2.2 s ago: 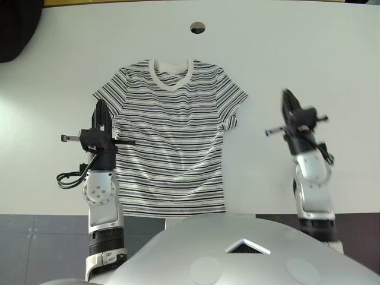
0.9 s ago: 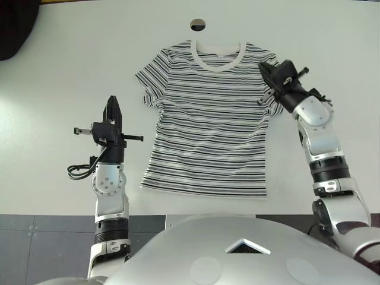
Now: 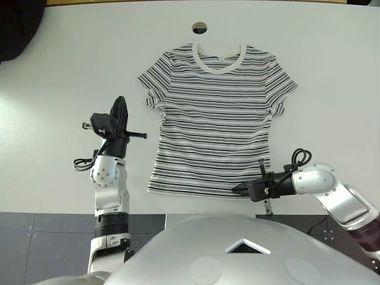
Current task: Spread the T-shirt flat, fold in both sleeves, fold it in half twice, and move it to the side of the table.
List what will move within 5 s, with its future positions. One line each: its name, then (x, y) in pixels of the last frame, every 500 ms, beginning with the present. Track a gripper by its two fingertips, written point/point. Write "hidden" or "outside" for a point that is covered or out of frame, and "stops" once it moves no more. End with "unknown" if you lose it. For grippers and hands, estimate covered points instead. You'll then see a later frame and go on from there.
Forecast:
black and white striped T-shirt: (214, 119) (218, 123) (218, 123) (218, 123) (220, 124) (222, 124) (222, 124) (222, 124) (220, 126) stops
left gripper: (120, 96)/(123, 97) (134, 65)/(138, 66) (145, 87)/(150, 84) (147, 83)/(150, 84) (169, 73)/(172, 75) (200, 69)/(205, 72) (193, 45)/(202, 51) (159, 52)/(164, 54) (168, 87)/(170, 89) (169, 87)/(171, 89) (163, 136)/(164, 142)
right gripper: (232, 191)/(232, 188) (237, 193)/(237, 191) (248, 119)/(249, 116) (255, 103)/(256, 100) (277, 81)/(280, 78) (294, 79)/(299, 76) (286, 85)/(293, 83) (280, 82)/(283, 80) (252, 76)/(257, 72) (229, 82)/(240, 72) (267, 128)/(269, 137)

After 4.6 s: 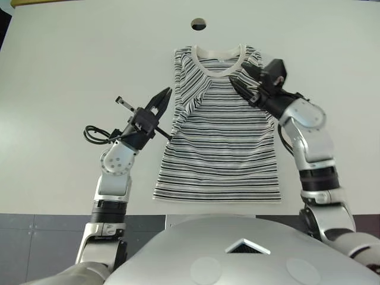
black and white striped T-shirt: (220, 127) (220, 127) (220, 127) (221, 128) (221, 128) (221, 145) (224, 124) (222, 113) (218, 108) (215, 104) (216, 104)
left gripper: (169, 87)/(172, 90) (161, 148)/(162, 156) (163, 155)/(162, 170) (172, 167)/(169, 179) (173, 179)/(171, 183) (167, 201)/(165, 203) (169, 122)/(169, 125) (167, 94)/(167, 98) (162, 86)/(163, 89) (163, 78)/(164, 82) (181, 78)/(183, 81)
right gripper: (229, 77)/(241, 64) (277, 141)/(276, 156) (270, 148)/(275, 169) (259, 169)/(269, 186) (259, 182)/(263, 187) (271, 199)/(273, 202) (276, 130)/(277, 128) (275, 98)/(277, 94) (274, 80)/(276, 76) (271, 69)/(274, 65) (261, 87)/(263, 84)

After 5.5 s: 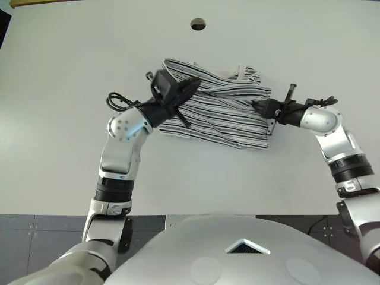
black and white striped T-shirt: (216, 104) (213, 116) (211, 125) (211, 125) (212, 125) (216, 137) (218, 147) (218, 148) (217, 149) (216, 150) (215, 151)
left gripper: (199, 77)/(201, 80) (188, 102)/(190, 104) (186, 121)/(186, 123) (204, 143)/(204, 145) (200, 157)/(200, 159) (185, 150)/(185, 153) (184, 172)/(183, 175) (168, 156)/(169, 168) (170, 162)/(170, 173) (178, 176)/(176, 182) (185, 190)/(182, 192)
right gripper: (252, 105)/(252, 103) (244, 137)/(245, 135) (237, 151)/(237, 149) (232, 131)/(232, 128) (234, 136)/(235, 133) (235, 161)/(236, 159) (239, 164)/(239, 163) (272, 154)/(274, 162) (268, 159)/(270, 167) (253, 169)/(255, 173) (237, 179)/(240, 180)

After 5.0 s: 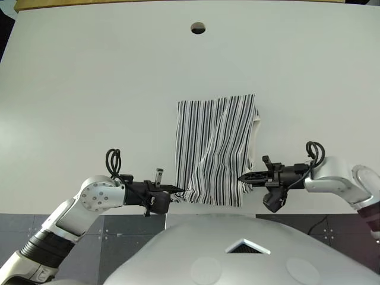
black and white striped T-shirt: (215, 151) (218, 138) (220, 124) (224, 116) (226, 116) (226, 116) (226, 116) (226, 116) (280, 117) (322, 116) (330, 116)
left gripper: (185, 190)/(182, 192) (185, 158)/(182, 156) (186, 125)/(182, 120) (192, 102)/(185, 94) (184, 74)/(177, 67) (193, 127)/(192, 125) (189, 123)/(188, 121) (153, 88)/(151, 86) (127, 62)/(124, 61) (113, 79)/(110, 78) (98, 108)/(95, 108)
right gripper: (237, 179)/(240, 180) (244, 152)/(248, 150) (250, 126)/(256, 121) (250, 109)/(264, 99) (280, 39)/(288, 33) (211, 116)/(213, 112) (221, 91)/(222, 88) (211, 95)/(213, 93) (257, 106)/(259, 103) (317, 105)/(319, 104) (346, 109)/(350, 109)

